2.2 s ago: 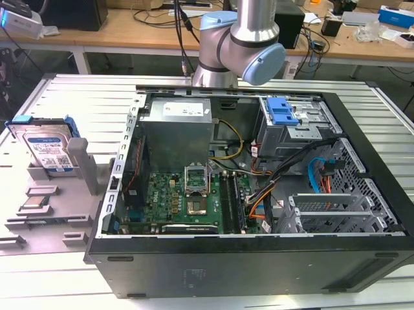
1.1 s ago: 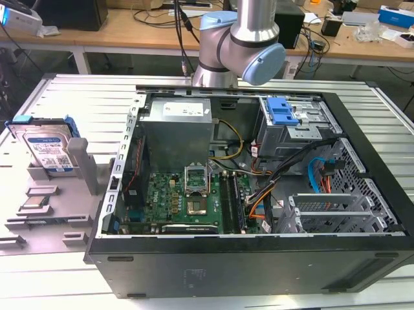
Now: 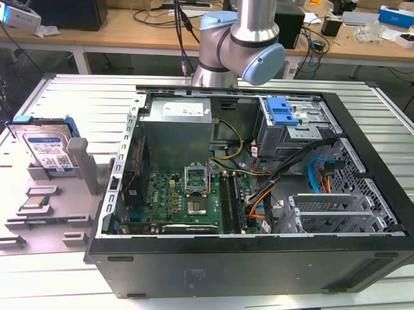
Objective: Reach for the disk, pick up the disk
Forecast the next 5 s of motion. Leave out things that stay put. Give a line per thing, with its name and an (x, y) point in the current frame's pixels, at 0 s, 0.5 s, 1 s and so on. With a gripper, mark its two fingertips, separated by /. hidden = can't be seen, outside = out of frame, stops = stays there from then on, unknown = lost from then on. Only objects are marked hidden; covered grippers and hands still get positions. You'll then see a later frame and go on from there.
black two-finger gripper: (0, 126)/(6, 116) (0, 126)/(7, 116) (0, 126)/(7, 116) (0, 126)/(8, 116) (0, 127)/(8, 115) (0, 127)/(9, 115) (0, 126)/(9, 114) (1, 125)/(11, 112) (2, 124)/(12, 110) (3, 123)/(14, 108) (4, 121)/(16, 107)

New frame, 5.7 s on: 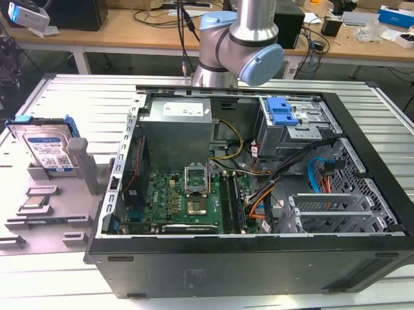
black two-finger gripper: (6, 119)/(19, 104) (7, 119)/(20, 104) (8, 120)/(21, 104) (10, 121)/(22, 105) (12, 122)/(24, 107) (13, 124)/(25, 109) (15, 126)/(27, 111) (17, 128)/(28, 113) (19, 130)/(30, 116) (21, 134)/(32, 119) (23, 136)/(34, 121)

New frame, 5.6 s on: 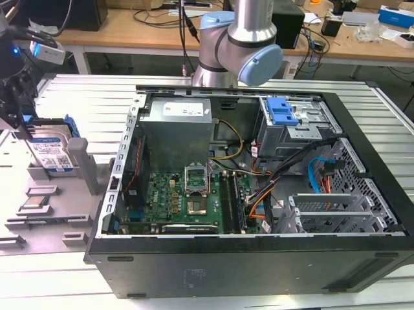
black two-finger gripper: (25, 138)/(36, 123) (26, 140)/(36, 125) (26, 141)/(37, 126) (27, 143)/(38, 127) (28, 144)/(38, 129) (29, 145)/(39, 130) (30, 144)/(37, 132) stops

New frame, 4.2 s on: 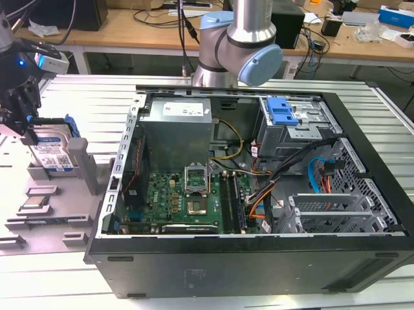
hard disk in blue caddy: (49, 148) (49, 148) (48, 147) (48, 144) (47, 142) (46, 140) (45, 137) (43, 134) (42, 130) (41, 127) (39, 122)
black two-finger gripper: (30, 144)/(36, 133) (30, 144)/(36, 133) (30, 143)/(36, 132) (29, 141)/(35, 130) (28, 138)/(33, 127) (26, 136)/(32, 125) (25, 132)/(30, 121) (22, 129)/(28, 118) (21, 126)/(26, 115) (19, 122)/(24, 111) (16, 117)/(22, 106)

